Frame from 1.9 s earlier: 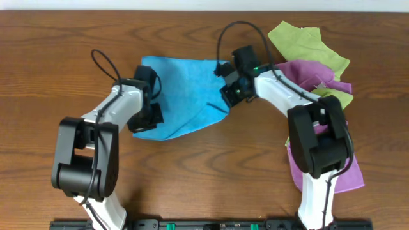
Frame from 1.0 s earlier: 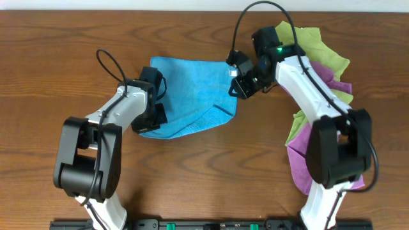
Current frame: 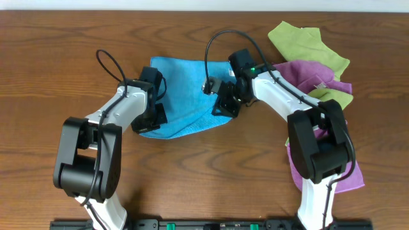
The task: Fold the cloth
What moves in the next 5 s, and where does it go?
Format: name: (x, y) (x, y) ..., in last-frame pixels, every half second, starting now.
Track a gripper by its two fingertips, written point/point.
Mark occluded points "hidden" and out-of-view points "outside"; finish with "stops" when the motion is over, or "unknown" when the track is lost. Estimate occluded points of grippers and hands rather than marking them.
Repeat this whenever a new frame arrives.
robot's left gripper: (153, 129)/(154, 129) (153, 128)/(153, 128) (154, 118)/(162, 115) (154, 121)/(165, 117) (154, 122)/(164, 117) (153, 122)/(163, 118) (153, 122)/(163, 118) (153, 122)/(164, 117) (153, 121)/(164, 117) stops
robot's right gripper: (213, 113)/(215, 109) (215, 117)/(215, 117) (216, 129)/(216, 129) (224, 138)/(231, 134) (217, 135)/(217, 135) (222, 147)/(222, 147) (220, 155)/(220, 155) (213, 117)/(213, 117) (221, 119)/(221, 119) (222, 116)/(222, 116) (228, 105)/(228, 105)

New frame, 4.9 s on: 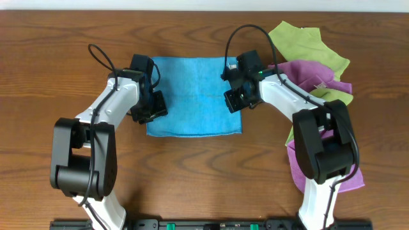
robot's left gripper: (153, 119)/(165, 115) (149, 113)/(161, 109) (138, 120)/(150, 117) (142, 141)/(157, 137) (143, 136)/(158, 131) (145, 139)/(159, 133) (147, 134)/(160, 128) (148, 137)/(159, 131) stops
robot's right gripper: (228, 105)/(228, 105) (223, 101)/(224, 100) (237, 113)/(240, 112) (235, 137)/(243, 136) (234, 141)/(243, 141) (234, 135)/(242, 136) (236, 141)/(245, 142) (234, 135)/(243, 138) (233, 133)/(242, 137) (232, 128)/(241, 134) (231, 127)/(239, 133)

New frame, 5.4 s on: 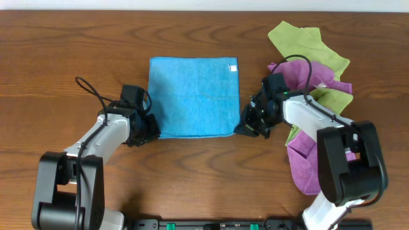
blue cloth: (194, 97) (194, 96) (194, 89) (194, 75) (193, 70) (193, 70) (193, 70) (193, 70) (193, 70) (193, 74) (191, 91)
robot's left gripper: (151, 137)/(157, 134) (154, 136)/(155, 136) (153, 99)/(154, 98) (153, 71)/(153, 70) (152, 49)/(152, 48) (155, 73)/(155, 72) (144, 78)/(158, 70) (147, 54)/(147, 54) (153, 64)/(153, 64) (155, 74)/(156, 74) (151, 101)/(151, 101)
robot's right gripper: (235, 131)/(235, 131) (236, 131)/(236, 131) (232, 96)/(232, 96) (236, 71)/(236, 71) (236, 43)/(236, 43) (235, 68)/(235, 68) (232, 67)/(238, 71) (235, 50)/(235, 50) (231, 60)/(231, 60) (231, 72)/(231, 72) (230, 95)/(230, 95)

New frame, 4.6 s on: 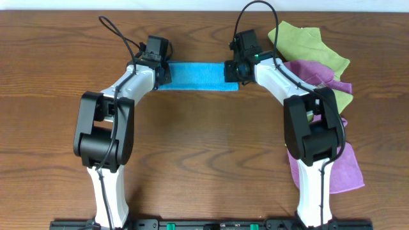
blue cloth: (192, 76) (191, 95) (190, 99) (190, 99) (190, 99) (200, 99) (210, 99) (217, 99) stops
robot's left gripper: (154, 79)/(155, 79) (151, 102)/(151, 102) (151, 102)/(151, 102) (152, 101)/(152, 101) (152, 101)/(152, 101) (152, 101)/(152, 101) (153, 101)/(153, 101) (133, 88)/(134, 88) (122, 90)/(122, 89) (121, 93)/(122, 93) (121, 93)/(122, 93)
robot's right gripper: (231, 76)/(231, 76) (230, 96)/(230, 96) (235, 80)/(254, 81) (254, 98)/(265, 102) (238, 99)/(248, 102) (225, 100)/(234, 103) (229, 99)/(229, 99) (271, 89)/(271, 89) (228, 91)/(228, 91) (221, 98)/(221, 98) (216, 90)/(216, 90)

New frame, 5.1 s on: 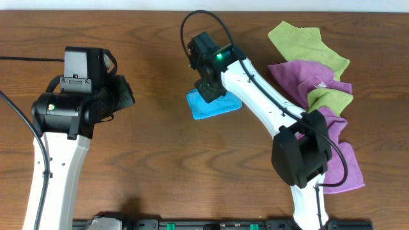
blue cloth: (215, 99) (213, 99) (212, 98) (215, 98) (215, 98) (216, 98) (216, 98) (211, 100) (208, 96) (176, 70) (115, 38)
robot's left gripper: (121, 93)/(122, 93) (121, 93)/(122, 93) (121, 93)/(122, 93) (120, 91)/(123, 90) (140, 89)/(160, 81) (181, 98)/(201, 92) (186, 107)/(206, 98) (192, 110)/(211, 100) (200, 109)/(200, 109) (179, 80)/(179, 79) (96, 43)/(96, 43)
robot's right gripper: (212, 92)/(212, 92) (205, 110)/(205, 110) (210, 104)/(210, 104) (192, 109)/(195, 106) (235, 66)/(235, 66) (244, 85)/(244, 85) (242, 85)/(242, 85) (224, 92)/(224, 92) (222, 93)/(222, 93) (236, 81)/(236, 81) (239, 73)/(239, 73)

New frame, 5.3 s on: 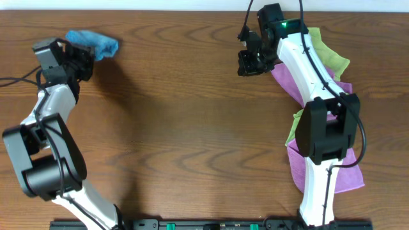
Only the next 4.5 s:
blue cloth: (92, 45) (92, 60) (93, 63) stops
robot's left gripper: (92, 51)/(92, 51) (94, 71)/(94, 71) (95, 78)/(94, 55) (85, 99)/(90, 73) (70, 98)/(97, 79) (106, 108)/(143, 106) (118, 143)/(151, 143) (119, 148)/(152, 148) (118, 150)/(151, 150) (69, 136)/(108, 126)
robot's right gripper: (239, 73)/(239, 73) (233, 75)/(233, 75) (228, 75)/(228, 75) (228, 80)/(228, 80) (241, 71)/(241, 71) (273, 76)/(273, 76) (267, 130)/(282, 124) (258, 134)/(290, 120) stops

